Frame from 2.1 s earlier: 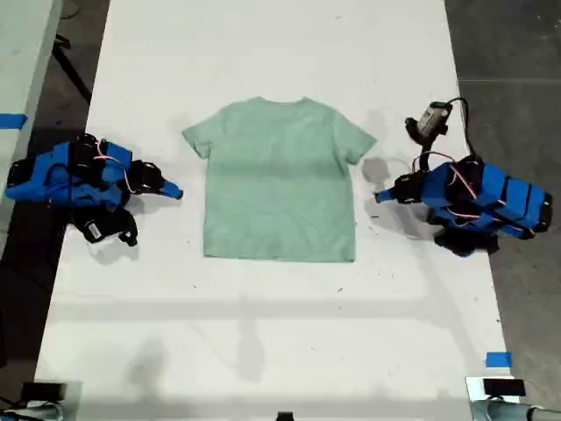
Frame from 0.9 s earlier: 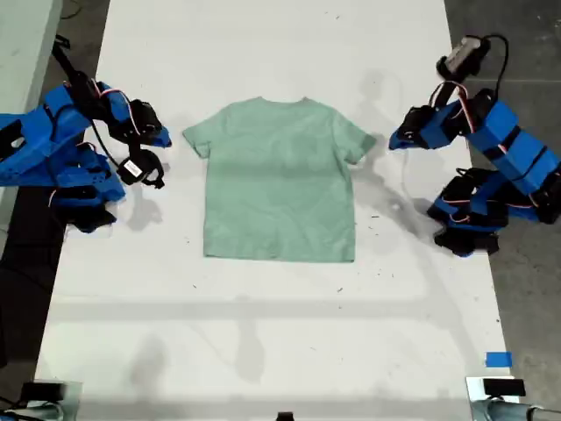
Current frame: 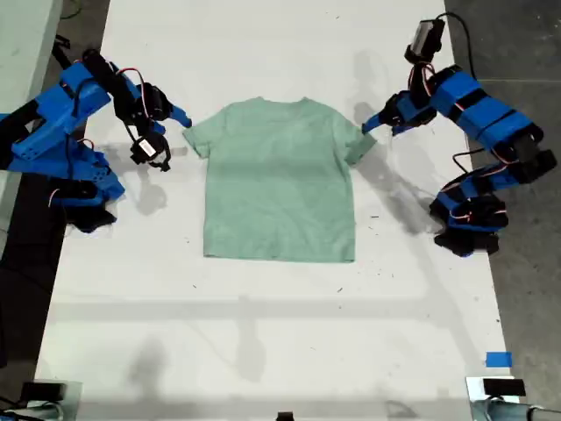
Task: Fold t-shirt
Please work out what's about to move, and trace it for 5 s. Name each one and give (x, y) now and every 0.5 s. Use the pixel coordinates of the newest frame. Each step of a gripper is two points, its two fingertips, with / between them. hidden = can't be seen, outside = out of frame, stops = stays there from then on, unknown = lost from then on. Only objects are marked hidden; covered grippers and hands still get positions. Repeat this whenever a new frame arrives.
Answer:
robot's left gripper: (167, 132)/(186, 129) (168, 133)/(187, 130) (168, 134)/(187, 131) (168, 134)/(187, 131) (168, 135)/(187, 132) (170, 136)/(189, 134) (184, 125)/(203, 122) (198, 127)/(216, 125) (200, 129)/(215, 128) (203, 127)/(204, 126) (194, 100)/(195, 100)
robot's right gripper: (394, 132)/(372, 129) (381, 145)/(364, 144) (376, 136)/(375, 136) (348, 115)/(347, 115) (317, 131)/(316, 131) (296, 132)/(279, 132) (317, 122)/(302, 122) (323, 132)/(311, 132) (340, 139)/(330, 139) (349, 138)/(339, 137) (349, 139)/(339, 139)

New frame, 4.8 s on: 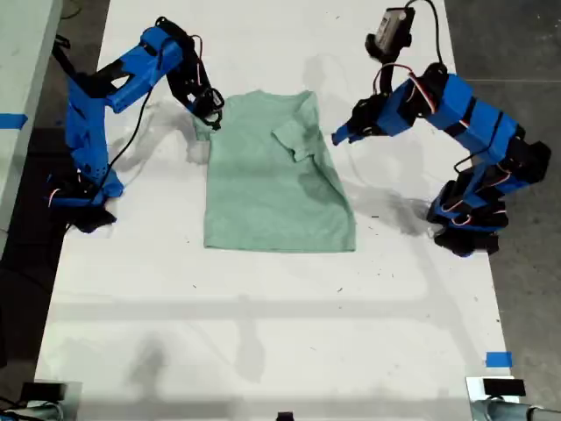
robot's left gripper: (197, 111)/(198, 110) (215, 97)/(216, 97) (254, 105)/(255, 105) (264, 105)/(283, 103) (230, 156)/(250, 162) (203, 210)/(223, 220) (202, 211)/(221, 220) (200, 211)/(219, 220) (201, 211)/(219, 220) (199, 211)/(218, 219) (208, 227)/(227, 234)
robot's right gripper: (349, 139)/(339, 138) (351, 141)/(341, 140) (351, 142)/(341, 141) (355, 150)/(345, 149) (356, 181)/(344, 183) (364, 216)/(342, 220) (357, 225)/(336, 229) (354, 227)/(353, 227) (320, 217)/(318, 217) (301, 219)/(280, 226) (313, 204)/(294, 209)

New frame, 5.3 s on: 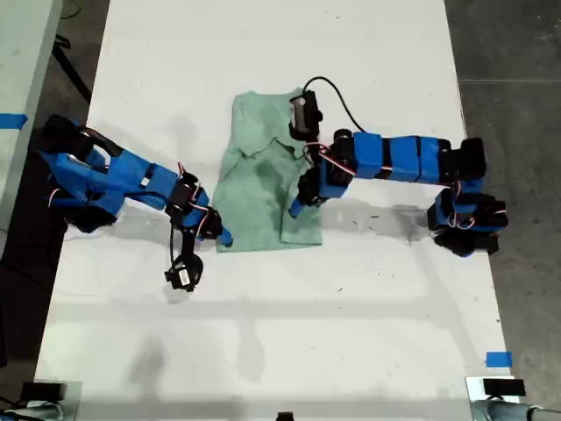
mint green t-shirt: (271, 173) (265, 173) (259, 173) (263, 171) (265, 172) stops
robot's left gripper: (207, 240)/(227, 246) (214, 240)/(216, 241) (187, 212)/(189, 212) (249, 230)/(250, 231) (239, 249)/(257, 268) (215, 208)/(237, 222) (171, 203)/(173, 204) (200, 216)/(221, 224) (214, 227)/(235, 235) (220, 232)/(240, 240) (232, 239)/(236, 240)
robot's right gripper: (316, 204)/(298, 210) (327, 204)/(310, 210) (332, 205)/(316, 210) (335, 205)/(320, 209) (332, 205)/(318, 209) (331, 204)/(317, 207) (350, 219)/(349, 220) (330, 228)/(307, 228) (309, 238)/(284, 239) (298, 241)/(275, 243) (292, 242)/(287, 242)

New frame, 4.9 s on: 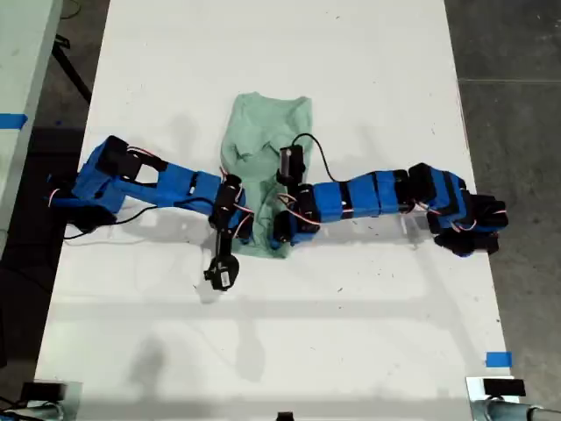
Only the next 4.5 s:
mint green t-shirt: (266, 174) (262, 188) (261, 190) (264, 175) (265, 166) stops
robot's left gripper: (233, 238)/(243, 243) (229, 243)/(229, 244) (222, 261)/(223, 262) (230, 210)/(231, 210) (236, 157)/(236, 157) (236, 123)/(262, 121) (204, 110)/(214, 108) (169, 153)/(169, 153) (179, 171)/(179, 171) (177, 182)/(177, 182)
robot's right gripper: (293, 242)/(279, 244) (294, 245)/(293, 245) (294, 263)/(293, 263) (294, 209)/(293, 209) (300, 163)/(299, 162) (316, 126)/(287, 116) (363, 119)/(352, 115) (348, 182)/(348, 182) (280, 196)/(280, 196) (281, 155)/(281, 155)

